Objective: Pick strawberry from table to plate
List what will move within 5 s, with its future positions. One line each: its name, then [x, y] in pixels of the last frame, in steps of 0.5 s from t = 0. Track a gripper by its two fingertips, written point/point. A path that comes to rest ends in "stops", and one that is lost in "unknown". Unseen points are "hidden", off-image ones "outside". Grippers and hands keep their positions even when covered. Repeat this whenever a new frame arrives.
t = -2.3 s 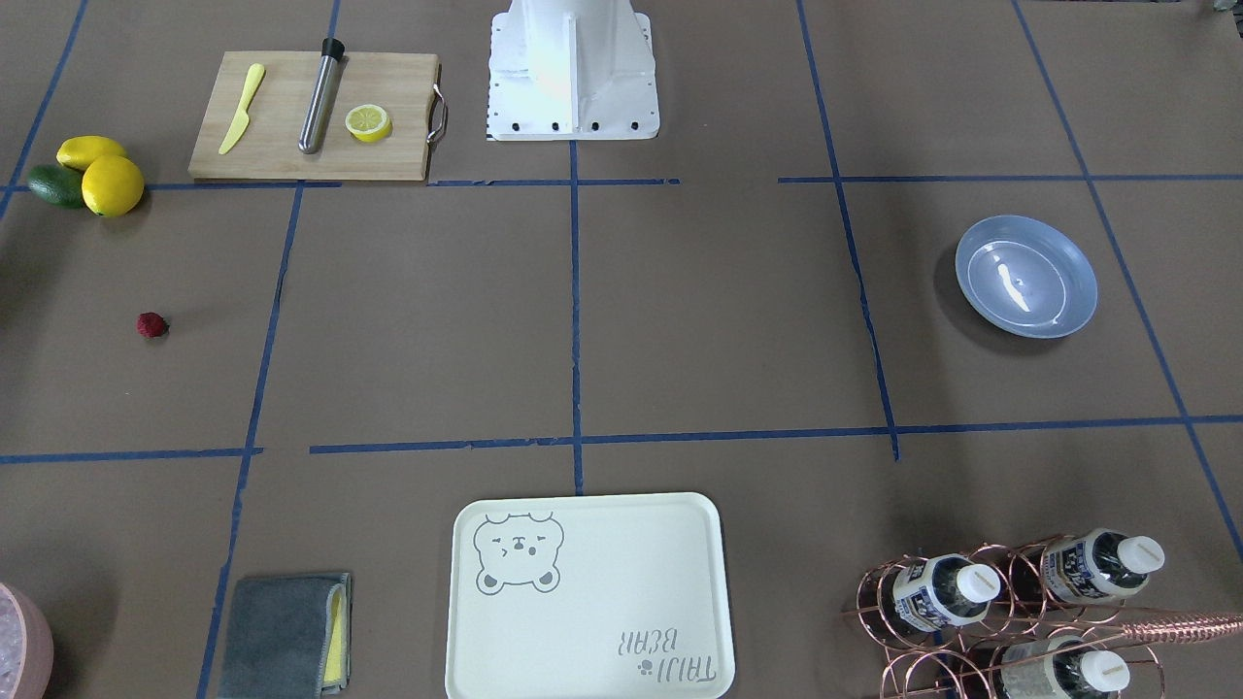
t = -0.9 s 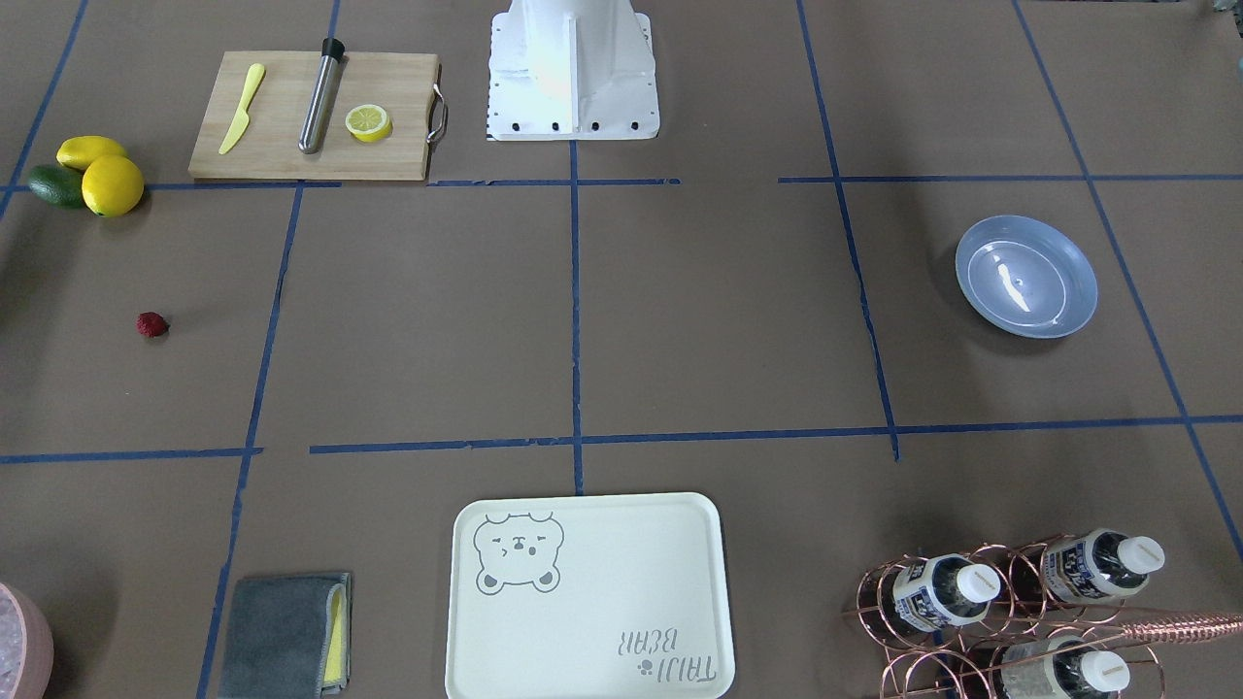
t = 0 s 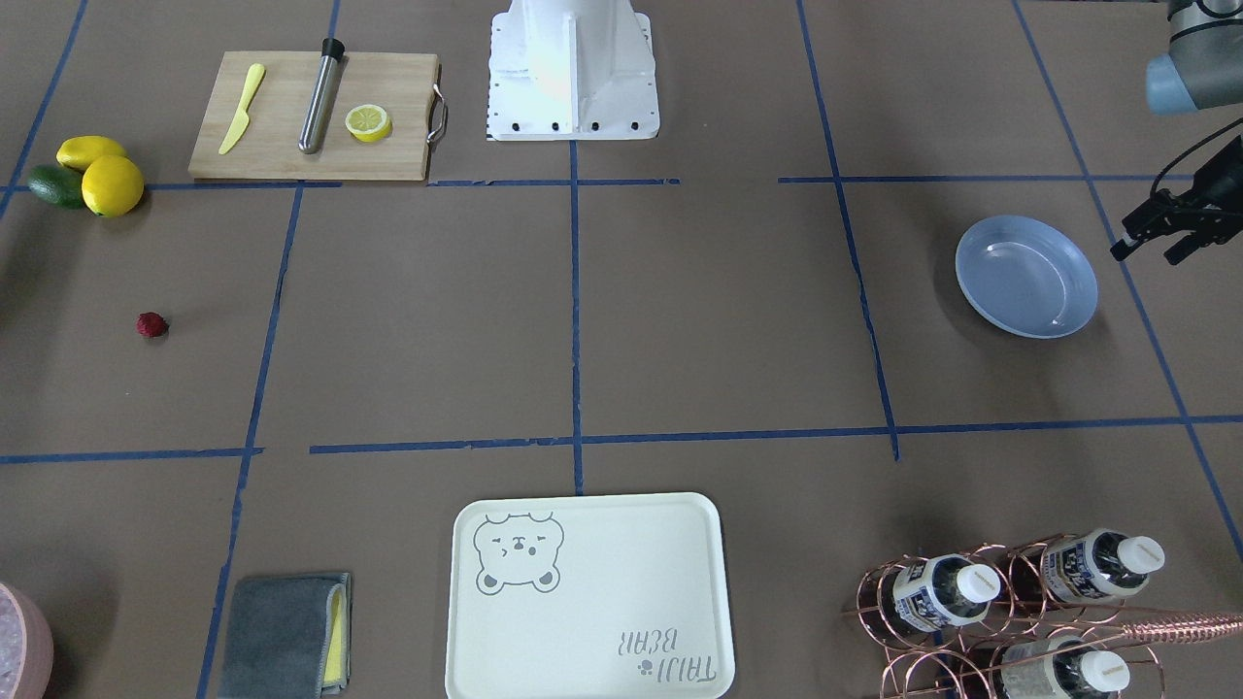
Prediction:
blue plate: [1025, 276] [1025, 276] [1025, 276] [1021, 273] [1011, 266] [1001, 259] [934, 271] [824, 298] [715, 324] [625, 309] [587, 296]
robot's left gripper: [1167, 261]/[1115, 256] [1113, 271]/[1065, 267] [1103, 273]/[1061, 270] [1097, 275]/[1061, 273] [1079, 278]/[1072, 277] [1064, 265]/[1060, 264] [1047, 268]/[1045, 267] [971, 312]/[968, 312] [803, 316]/[800, 317] [682, 286]/[679, 286] [645, 269]/[642, 270]

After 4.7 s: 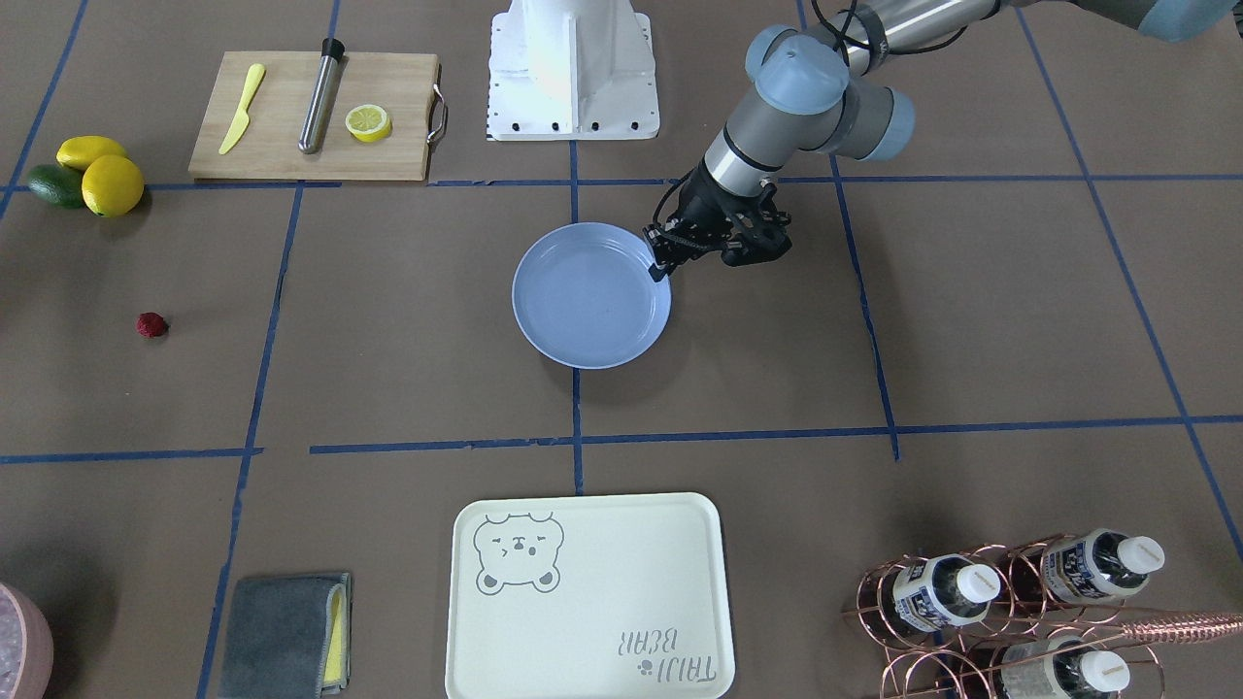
robot's left gripper: [660, 276]/[657, 276] [641, 268]/[638, 268] [674, 265]/[637, 270] [721, 258]/[663, 267] [753, 273]/[693, 282] [779, 285]/[719, 295] stops
robot's right gripper: outside outside [7, 334]/outside [74, 336]/outside [138, 324]/[65, 331] [176, 324]/[105, 332] [184, 329]/[120, 337] [183, 330]/[132, 336] [177, 328]/[130, 334] [172, 329]/[136, 333] [174, 320]/[150, 324]

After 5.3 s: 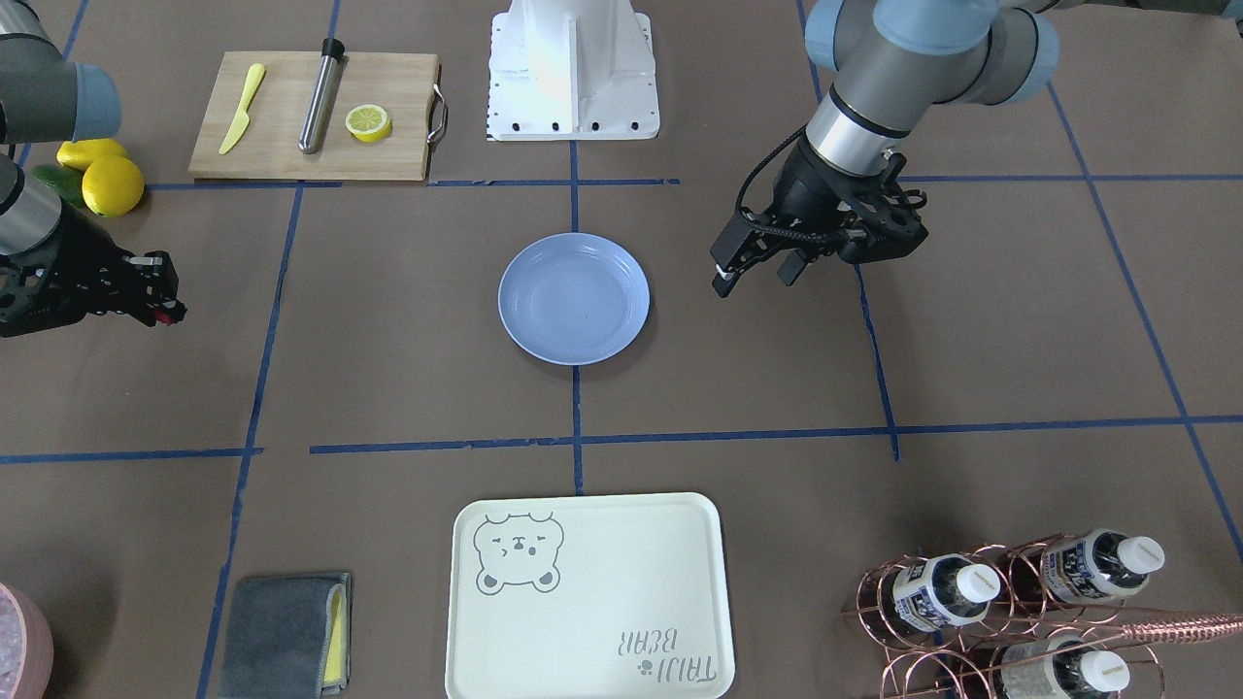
red strawberry: [165, 313] [335, 311] [505, 309] [548, 306] [579, 305] stops
robot's left gripper: [784, 282]/[723, 291] [873, 310]/[805, 318] [971, 320]/[896, 325] [1038, 326]/[957, 328] [1051, 328]/[970, 329] [1053, 330]/[971, 331] [1141, 333]/[1054, 327] outside outside outside outside
robot's right gripper: [184, 317]/[160, 321] [331, 329]/[304, 332] [515, 319]/[490, 319] [584, 315]/[562, 314] [592, 312]/[566, 312] [600, 299]/[533, 296] [440, 271]/[354, 275] [80, 292]/outside outside outside outside

